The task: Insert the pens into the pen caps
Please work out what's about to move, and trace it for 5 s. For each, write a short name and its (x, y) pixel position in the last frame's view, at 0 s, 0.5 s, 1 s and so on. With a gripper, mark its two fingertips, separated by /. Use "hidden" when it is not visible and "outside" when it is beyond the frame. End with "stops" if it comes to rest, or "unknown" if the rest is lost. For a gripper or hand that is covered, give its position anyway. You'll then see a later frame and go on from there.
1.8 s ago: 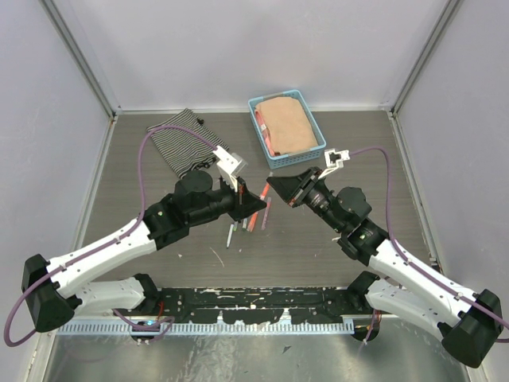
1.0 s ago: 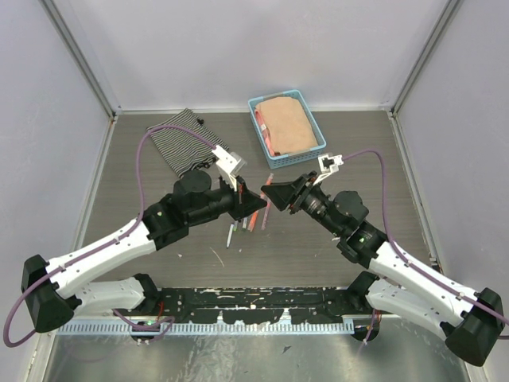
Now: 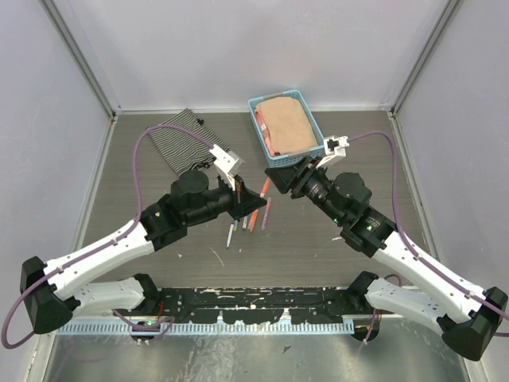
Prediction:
orange pen with clear cap: (259, 202) (259, 202) (257, 204) (253, 206) (249, 210) (246, 212) (248, 203) (243, 201) (247, 203) (261, 209) (274, 214)
robot's left gripper: (265, 199)/(265, 199) (265, 199)/(265, 199) (264, 200)/(264, 200) (259, 202)/(259, 202) (255, 207)/(255, 207) (251, 211)/(251, 211) (253, 201)/(253, 201) (247, 198)/(247, 198) (247, 202)/(247, 202) (256, 205)/(256, 205) (277, 211)/(277, 211)
robot's right gripper: (267, 169)/(274, 169) (265, 172)/(269, 171) (264, 174)/(267, 173) (257, 178)/(260, 178) (255, 187)/(258, 187) (252, 191)/(254, 191) (253, 180)/(259, 180) (271, 189)/(288, 185) (286, 190)/(308, 187) (310, 186)/(329, 189) (327, 195)/(344, 201)

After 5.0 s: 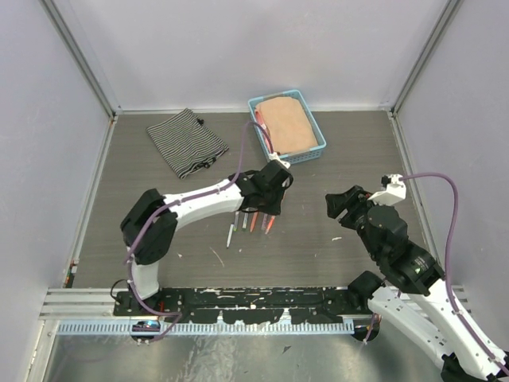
robot's left gripper: (277, 211)/(277, 211) (274, 213)/(274, 213) (275, 213)/(275, 213) (274, 212)/(278, 212) (273, 211)/(280, 212) (264, 179)/(275, 182) (205, 193)/(221, 194) (214, 223)/(227, 224) (221, 238)/(231, 240) (225, 238)/(228, 239) (218, 229)/(221, 230)
robot's right gripper: (327, 195)/(344, 201) (333, 199)/(352, 206) (331, 200)/(351, 207) (329, 200)/(349, 207) (330, 202)/(350, 209) (333, 202)/(353, 209) (330, 200)/(350, 207) (326, 201)/(346, 207) (324, 202)/(344, 208) (323, 202)/(343, 208) (316, 200)/(336, 206)

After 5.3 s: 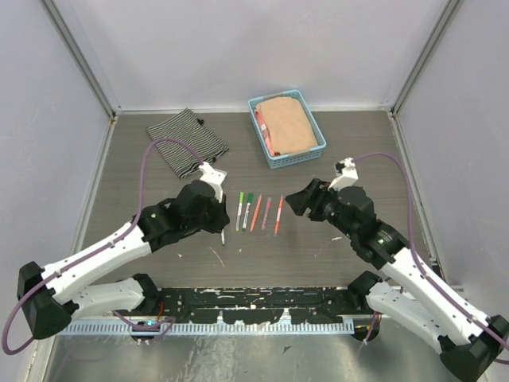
white pen with dark tip: (222, 231) (214, 232) hidden hidden (207, 218) (207, 218) (207, 217) (211, 209) (231, 213) (251, 219) (256, 221)
robot's left gripper: (226, 218)/(228, 219) (208, 226)/(221, 228) (200, 238)/(212, 238) (207, 240)/(215, 240) (194, 227)/(207, 225) (200, 222)/(212, 221) (204, 219)/(208, 219) (208, 210)/(209, 210) (239, 215)/(241, 216) (252, 222)/(253, 223) (255, 223)/(257, 224)
robot's right gripper: (286, 198)/(302, 200) (284, 202)/(300, 205) (286, 204)/(302, 208) (287, 206)/(303, 209) (287, 206)/(304, 210) (288, 208)/(305, 211) (289, 208)/(306, 211) (287, 205)/(304, 209) (268, 202)/(282, 206) (254, 210)/(264, 213) (256, 211)/(259, 212)

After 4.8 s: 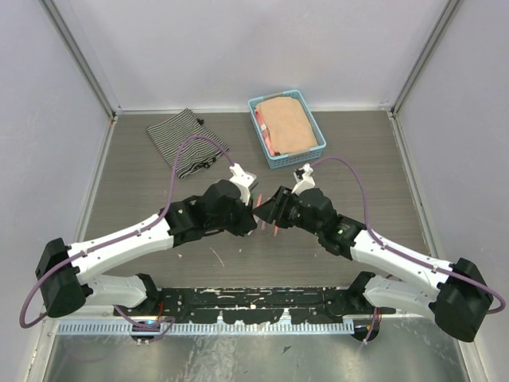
white pen with dark tip: (254, 220) (258, 221) (274, 206) (282, 186) (281, 181) hidden (264, 219) (266, 213) (268, 207) (269, 205) (258, 197)
robot's left gripper: (254, 223)/(255, 224) (253, 221)/(259, 225) (242, 210)/(253, 216) (248, 205)/(260, 211) (245, 200)/(259, 205) (226, 188)/(243, 190) (234, 190)/(251, 193) (248, 198)/(264, 201) (263, 204)/(273, 206) (272, 205)/(273, 205) (263, 196)/(264, 196)
robot's right gripper: (254, 210)/(262, 213) (257, 211)/(260, 211) (274, 194)/(276, 193) (281, 174)/(284, 173) (276, 176)/(279, 174) (261, 204)/(261, 200) (254, 231)/(252, 229) (257, 217)/(255, 215) (259, 217)/(256, 216) (259, 216)/(257, 215) (268, 225)/(250, 210)

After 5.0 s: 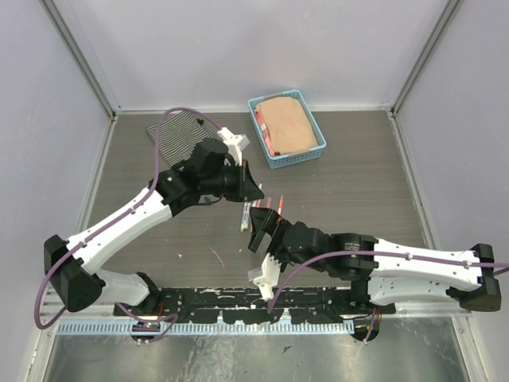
white pen with dark tip: (257, 197) (219, 193) (190, 200) (176, 209) (174, 212) (173, 211) (170, 208) (165, 201) (168, 198) stops
robot's left gripper: (261, 195)/(261, 195) (219, 188)/(219, 188) (192, 193)/(193, 193) (180, 205)/(180, 205) (179, 206)/(180, 206) (178, 205)/(179, 205) (176, 203)/(177, 204) (165, 195)/(166, 195) (171, 191)/(172, 191) stops
robot's right gripper: (268, 226)/(250, 210) (244, 236)/(253, 201) (235, 199)/(263, 190) (205, 198)/(224, 191) (202, 198)/(215, 192) (205, 200)/(213, 196) (209, 203)/(212, 201) (240, 233)/(242, 230) (246, 262)/(247, 258) (246, 267)/(248, 253) (241, 253)/(257, 243)

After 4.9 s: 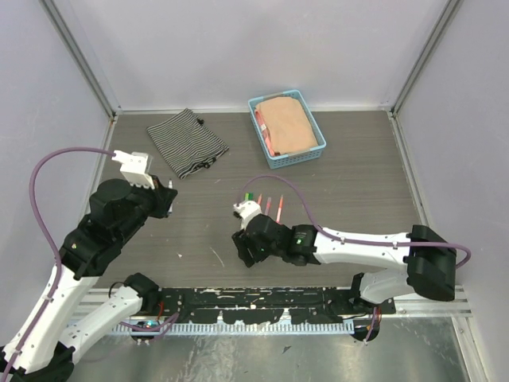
white pen with dark tip: (170, 196) (170, 197) (169, 198) (169, 198) (169, 198) (171, 198) (179, 200) (179, 200) (182, 199) (197, 199) (212, 199)
robot's left gripper: (173, 189)/(174, 189) (173, 190)/(174, 190) (173, 192)/(173, 192) (173, 192)/(174, 192) (173, 192)/(174, 192) (174, 192)/(175, 192) (183, 194)/(184, 194) (183, 194)/(184, 194) (185, 193)/(186, 193) (200, 193)/(201, 193) (231, 199)/(232, 199)
robot's right gripper: (240, 254)/(255, 243) (238, 242)/(257, 249) (247, 259)/(262, 267) (246, 261)/(259, 267) (250, 260)/(256, 263) (258, 259)/(262, 260) (264, 262)/(269, 261) (261, 261)/(270, 259) (263, 260)/(267, 259) (255, 223)/(259, 221) (265, 182)/(268, 182)

